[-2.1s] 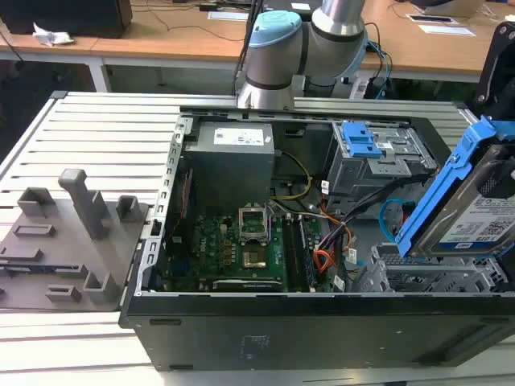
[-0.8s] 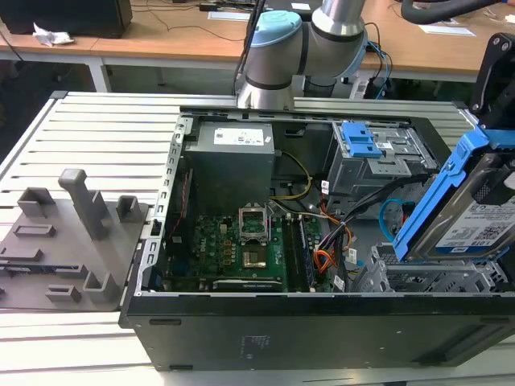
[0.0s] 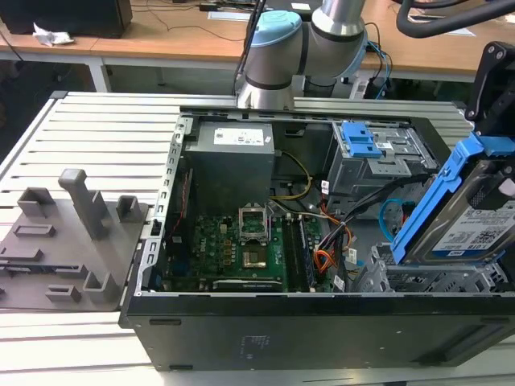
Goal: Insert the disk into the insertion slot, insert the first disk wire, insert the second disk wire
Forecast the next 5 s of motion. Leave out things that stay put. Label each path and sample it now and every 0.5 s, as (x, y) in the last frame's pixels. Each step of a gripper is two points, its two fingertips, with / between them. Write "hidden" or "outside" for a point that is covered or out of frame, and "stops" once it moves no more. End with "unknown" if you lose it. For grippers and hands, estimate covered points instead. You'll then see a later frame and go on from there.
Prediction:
hard disk in blue caddy: (478, 207) (477, 209) (475, 211) (474, 212) (472, 215) (471, 217) (470, 219) (468, 220) (466, 223) (462, 219) (457, 210)
gripper: (466, 176)/(482, 199) (465, 178)/(480, 201) (463, 180)/(479, 203) (462, 182)/(477, 205) (460, 184)/(476, 207) (458, 187)/(473, 210) (457, 189)/(472, 212) (456, 191)/(470, 213) (453, 195)/(467, 217) (450, 191)/(464, 213) (444, 181)/(457, 201)

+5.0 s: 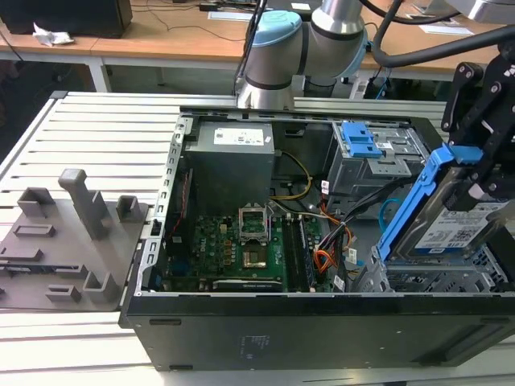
hard disk in blue caddy: (457, 210) (455, 214) (453, 218) (451, 222) (449, 225) (446, 228) (444, 231) (429, 253) (408, 281) stops
gripper: (444, 181)/(457, 201) (447, 180)/(460, 200) (444, 185)/(457, 205) (439, 192)/(451, 212) (435, 197)/(447, 218) (433, 201)/(445, 221) (433, 201)/(444, 221) (433, 201)/(444, 221) (432, 199)/(446, 224) (434, 204)/(442, 219) (438, 212)/(438, 212)

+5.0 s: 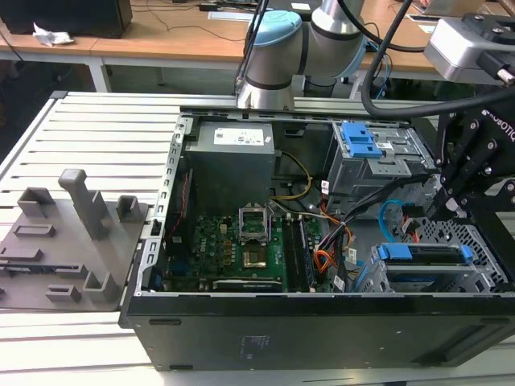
gripper: (438, 212)/(438, 212) (438, 212)/(438, 212) (437, 212)/(437, 213) (435, 215)/(435, 216) (434, 217)/(434, 218) (432, 219)/(432, 220) (431, 222)/(431, 222) (429, 224)/(429, 225) (427, 226)/(428, 227) (429, 228)/(429, 229) (438, 228)/(438, 228)

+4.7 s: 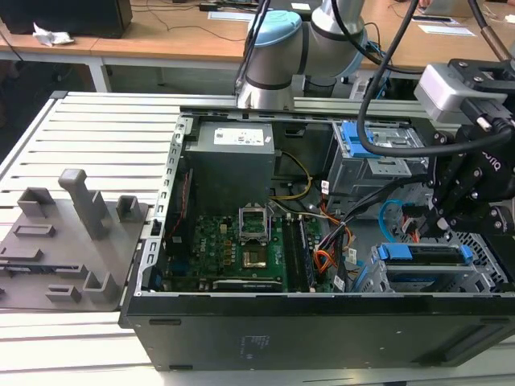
gripper: (433, 228)/(433, 228) (440, 228)/(440, 228) (445, 227)/(445, 228) (448, 227)/(448, 227) (448, 226)/(448, 226) (445, 222)/(446, 223) (443, 218)/(443, 218) (443, 217)/(443, 218) (443, 218)/(443, 218) (444, 221)/(444, 221) (444, 226)/(444, 226)

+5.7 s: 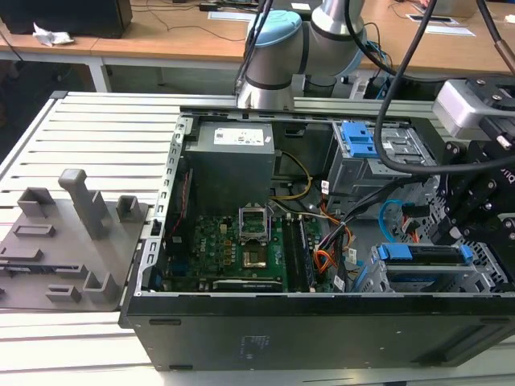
gripper: (443, 234)/(444, 234) (443, 237)/(443, 237) (443, 237)/(443, 237) (445, 236)/(445, 237) (442, 221)/(443, 221) (438, 206)/(438, 206) (433, 198)/(441, 211) (426, 195)/(433, 207) (420, 197)/(427, 210) stops

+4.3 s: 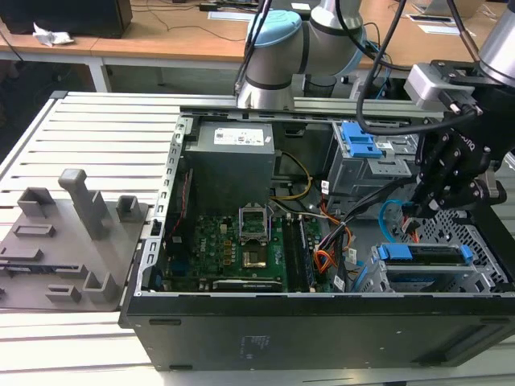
red and orange power wire with black connector: (413, 223) (413, 223) (412, 223) (411, 223) (413, 224) (414, 226) (416, 228) (417, 230) (418, 232) (419, 233) (421, 235)
gripper: (419, 200)/(426, 212) (419, 201)/(425, 213) (421, 205)/(423, 209) (421, 205)/(423, 209) (424, 205)/(426, 209) (427, 209)/(429, 213) (430, 215)/(432, 219) (432, 219)/(435, 224) (434, 222)/(436, 226) (433, 224)/(435, 228) (436, 229)/(439, 234)

